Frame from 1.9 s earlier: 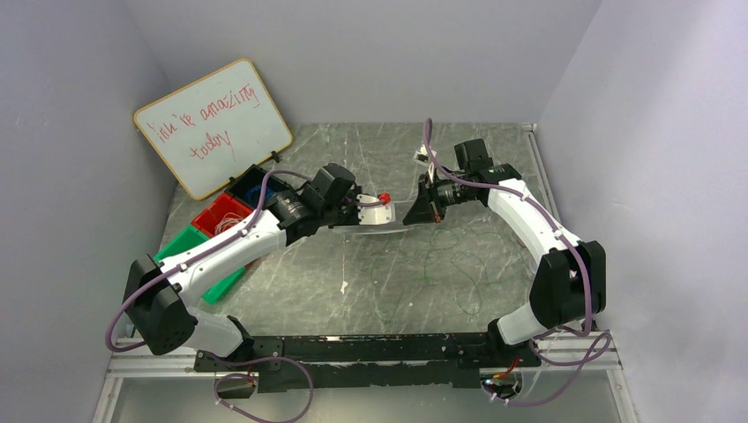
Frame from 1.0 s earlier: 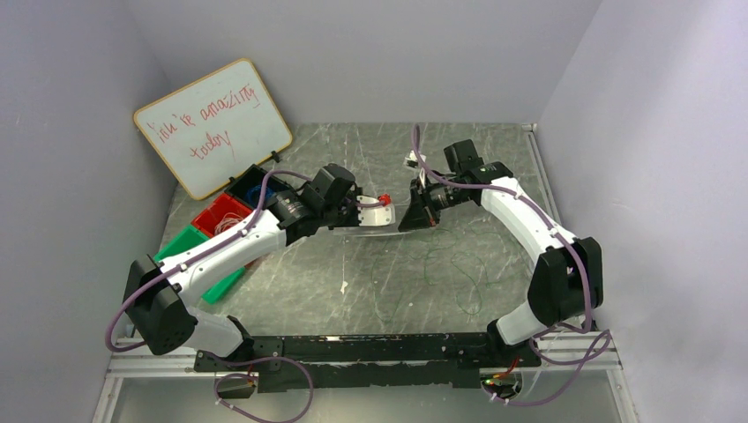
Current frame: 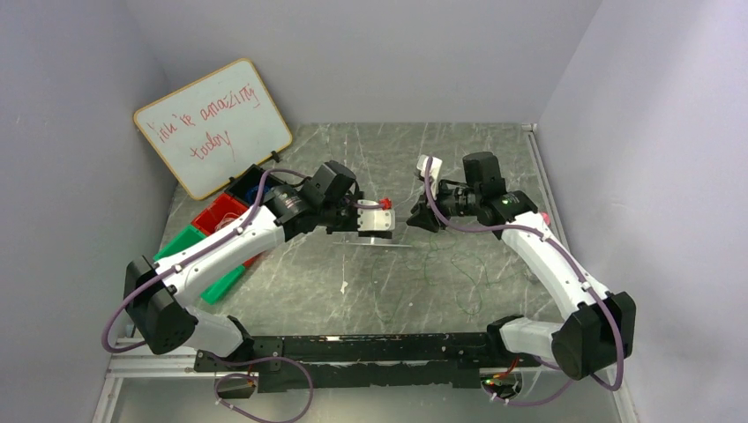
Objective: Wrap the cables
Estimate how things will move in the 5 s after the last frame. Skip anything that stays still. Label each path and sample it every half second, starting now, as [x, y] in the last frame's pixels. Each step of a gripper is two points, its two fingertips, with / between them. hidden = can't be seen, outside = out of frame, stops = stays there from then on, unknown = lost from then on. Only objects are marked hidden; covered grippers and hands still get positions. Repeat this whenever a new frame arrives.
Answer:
translucent white spool: [372, 229] [369, 230] [366, 236] [379, 233] [394, 225] [396, 207] [396, 203] [396, 207] [388, 202] [376, 196] [361, 188]
robot's left gripper: [353, 217]/[353, 217] [351, 219]/[351, 219] [350, 221]/[350, 221] [349, 193]/[351, 202] [340, 148]/[347, 161] [343, 155]/[351, 167] [357, 178]/[363, 190] [363, 190]/[368, 202] [370, 205]/[374, 219] [393, 244]/[395, 255] [390, 243]/[390, 243]
robot's right gripper: [407, 221]/[411, 212] [403, 222]/[405, 217] [401, 225]/[401, 223] [401, 211]/[402, 211] [412, 205]/[412, 204] [420, 188]/[420, 188] [408, 182]/[413, 180] [408, 183]/[416, 180] [421, 170]/[433, 166] [450, 166]/[463, 164] [458, 165]/[470, 164]

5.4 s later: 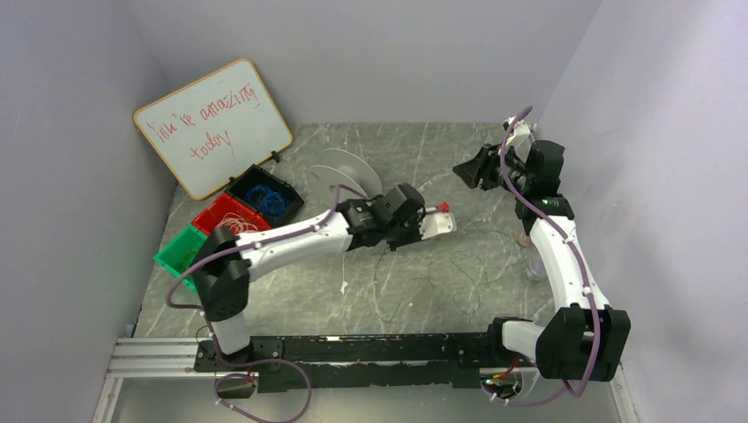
translucent white spool: [346, 180] [314, 169] [293, 160] [282, 155] stops
robot's left gripper: [408, 233]/[408, 233] [382, 212]/[386, 221] [375, 218]/[379, 225] [375, 222]/[379, 229] [377, 211]/[381, 219] [374, 219]/[378, 226] [376, 217]/[376, 217] [387, 193]/[387, 193] [377, 171]/[377, 171] [385, 182]/[385, 182] [387, 183]/[387, 183]
robot's right gripper: [455, 167]/[466, 165] [452, 171]/[462, 168] [452, 172]/[462, 170] [451, 172]/[461, 170] [451, 172]/[461, 169] [451, 172]/[461, 169] [446, 175]/[457, 172] [438, 188]/[446, 177] [416, 167]/[420, 173] [403, 166]/[405, 175] [400, 163]/[402, 172]

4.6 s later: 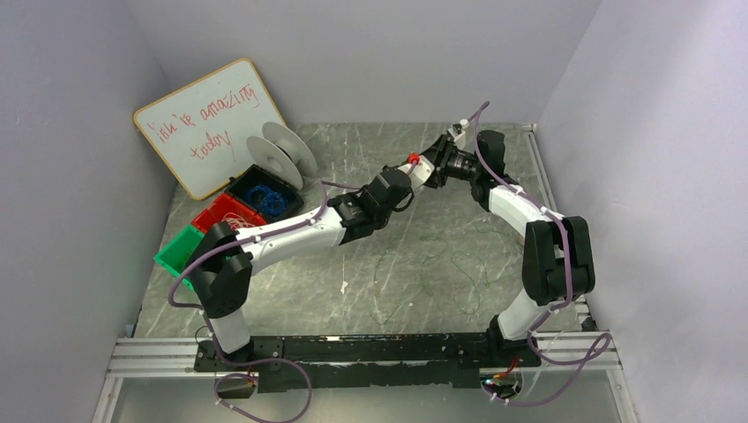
robot's left gripper: [385, 182]/[385, 182] [387, 183]/[387, 183] [387, 184]/[387, 184] [387, 187]/[387, 187] [374, 177]/[385, 187] [380, 163]/[397, 189] [390, 182]/[398, 203] [402, 201]/[403, 203] [399, 192]/[399, 192] stops
robot's right gripper: [402, 165]/[404, 173] [399, 165]/[401, 173] [397, 168]/[398, 171] [397, 169]/[397, 169] [413, 165]/[413, 165] [419, 173]/[419, 173] [412, 190]/[412, 190] [406, 195]/[406, 195] [411, 191]/[412, 190] stops

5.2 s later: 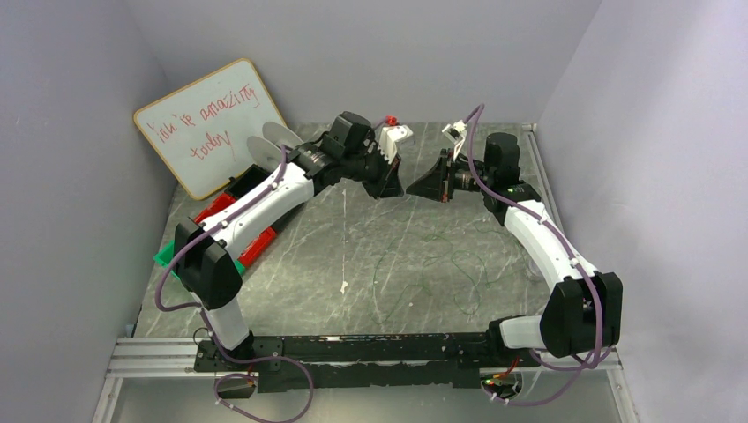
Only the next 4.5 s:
translucent white spool: [282, 155] [282, 155] [282, 155] [282, 155] [282, 155] [282, 155] [282, 155] [282, 155] [310, 161] [353, 163]
robot's left gripper: [403, 194]/[403, 194] [405, 197]/[405, 197] [407, 200]/[407, 200] [396, 190]/[405, 205] [312, 139]/[340, 150] [265, 167]/[293, 160] [262, 159]/[291, 152] [263, 150]/[281, 146] [292, 152]/[293, 152] [331, 157]/[331, 157]
robot's right gripper: [407, 189]/[407, 189] [408, 185]/[408, 185] [411, 184]/[411, 184] [417, 180]/[417, 180] stops

